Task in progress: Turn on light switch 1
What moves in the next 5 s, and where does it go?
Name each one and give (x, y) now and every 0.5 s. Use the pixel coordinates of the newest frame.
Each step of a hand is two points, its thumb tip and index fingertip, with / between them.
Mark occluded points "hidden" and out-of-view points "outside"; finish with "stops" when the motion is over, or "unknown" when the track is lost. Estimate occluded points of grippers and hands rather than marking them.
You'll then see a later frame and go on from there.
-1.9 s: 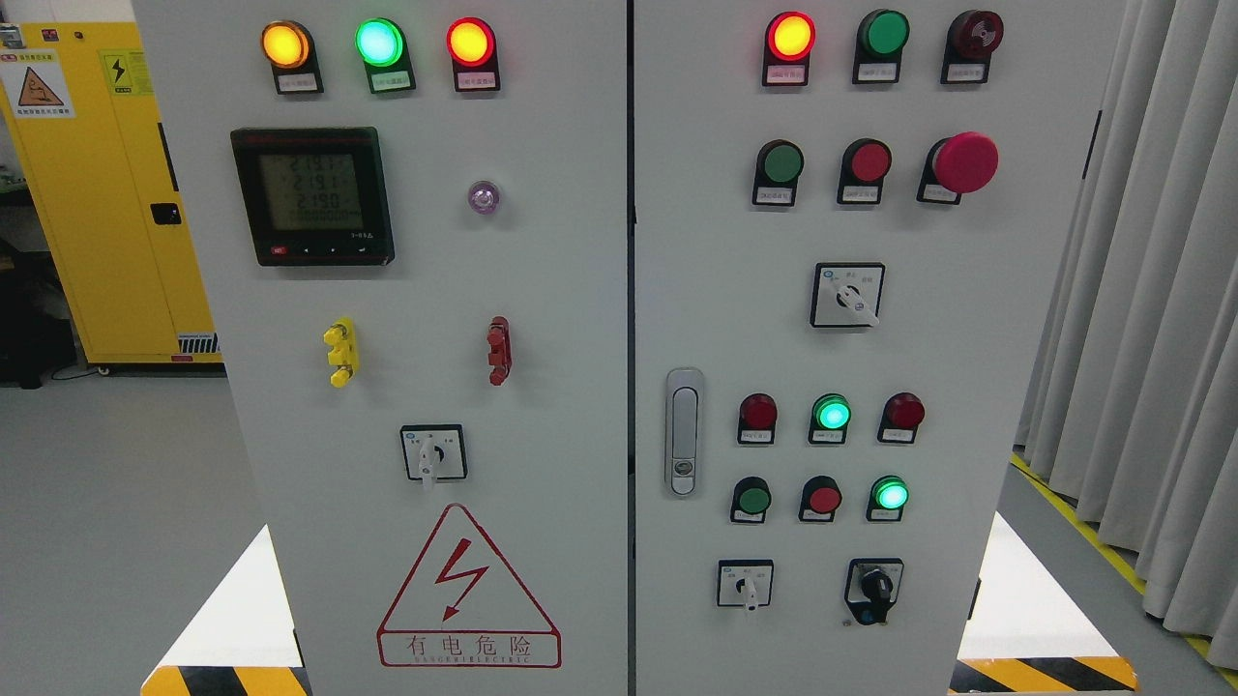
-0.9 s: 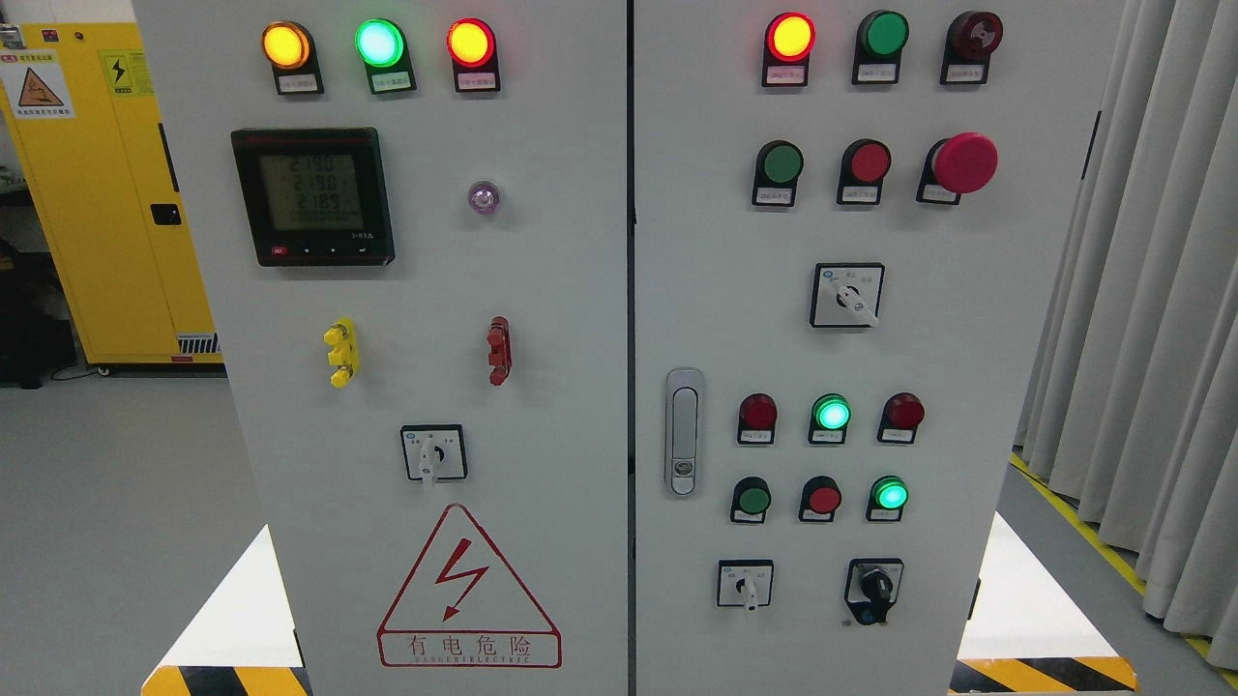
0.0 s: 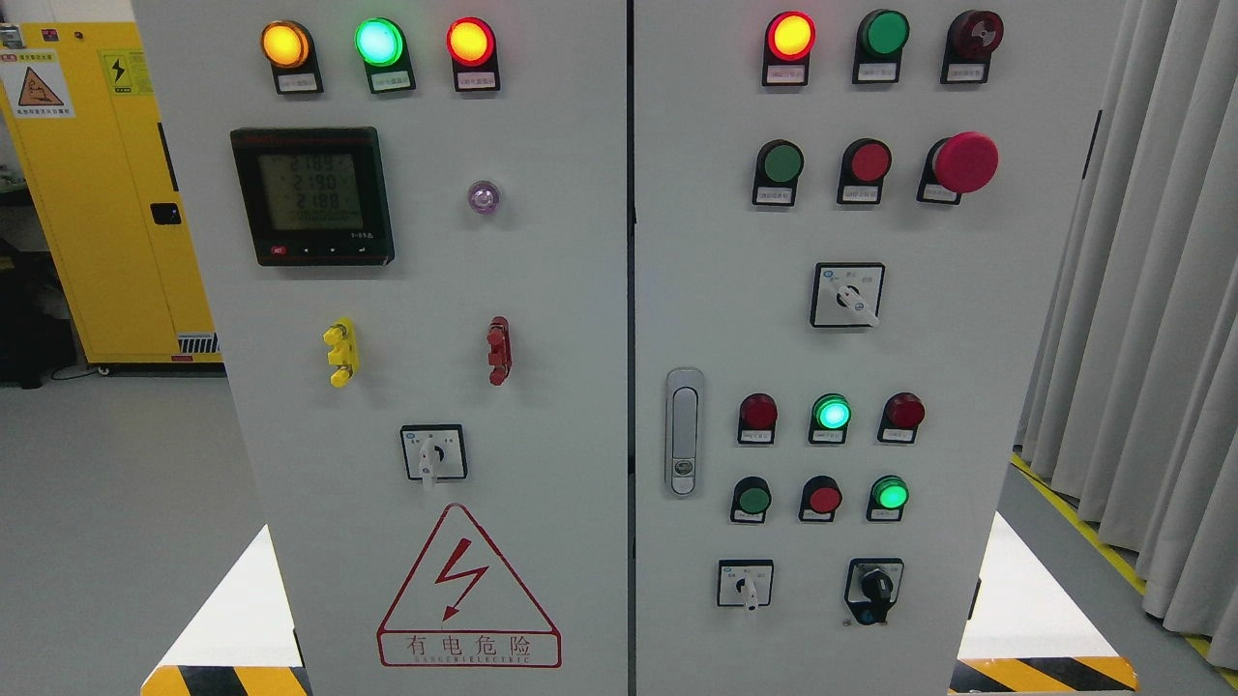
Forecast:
grey robot hand: outside outside (366, 621)/(337, 621) (390, 562)/(357, 565) (404, 520)/(369, 531) (412, 496)/(378, 512) (418, 479)/(385, 498) (426, 471)/(394, 493) (432, 467)/(403, 490) (438, 464)/(409, 487) (445, 462)/(416, 483)

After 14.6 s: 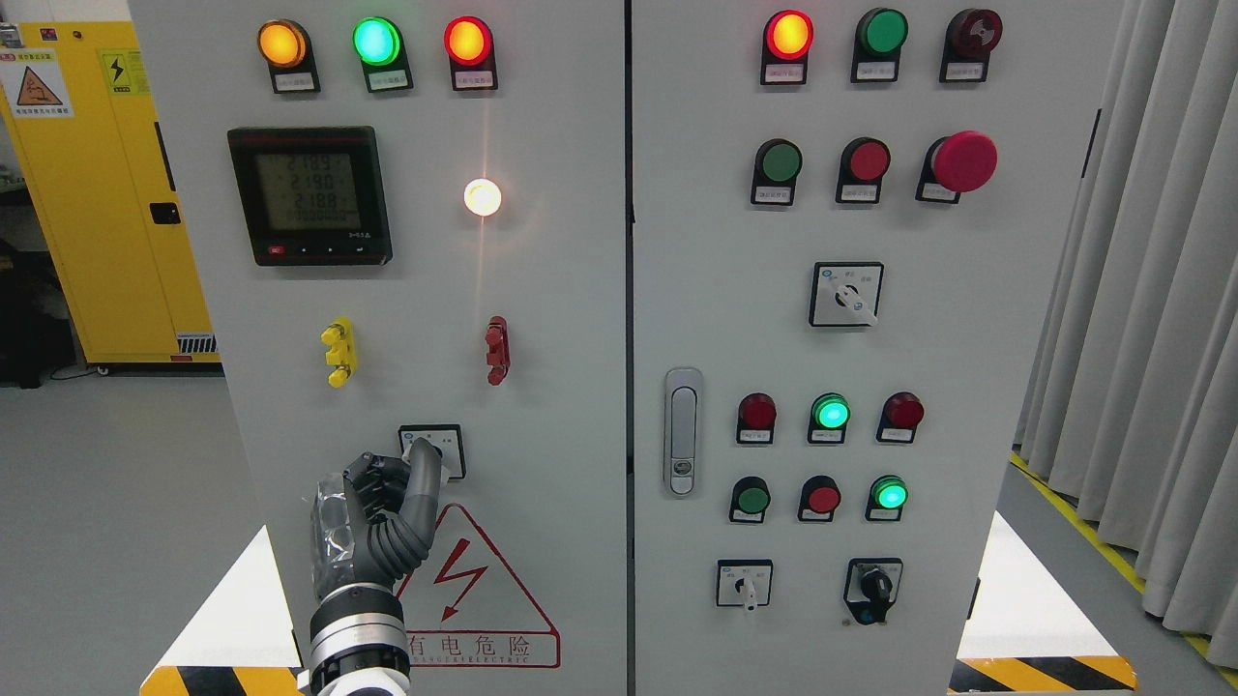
grey robot hand: (420, 439)/(414, 472) (420, 441)/(414, 472) (421, 440)/(414, 472) (429, 439)/(416, 474) (435, 440)/(418, 475) (436, 445)/(419, 480) (438, 459)/(418, 494) (435, 486)/(412, 521) (414, 547)/(391, 578) outside outside

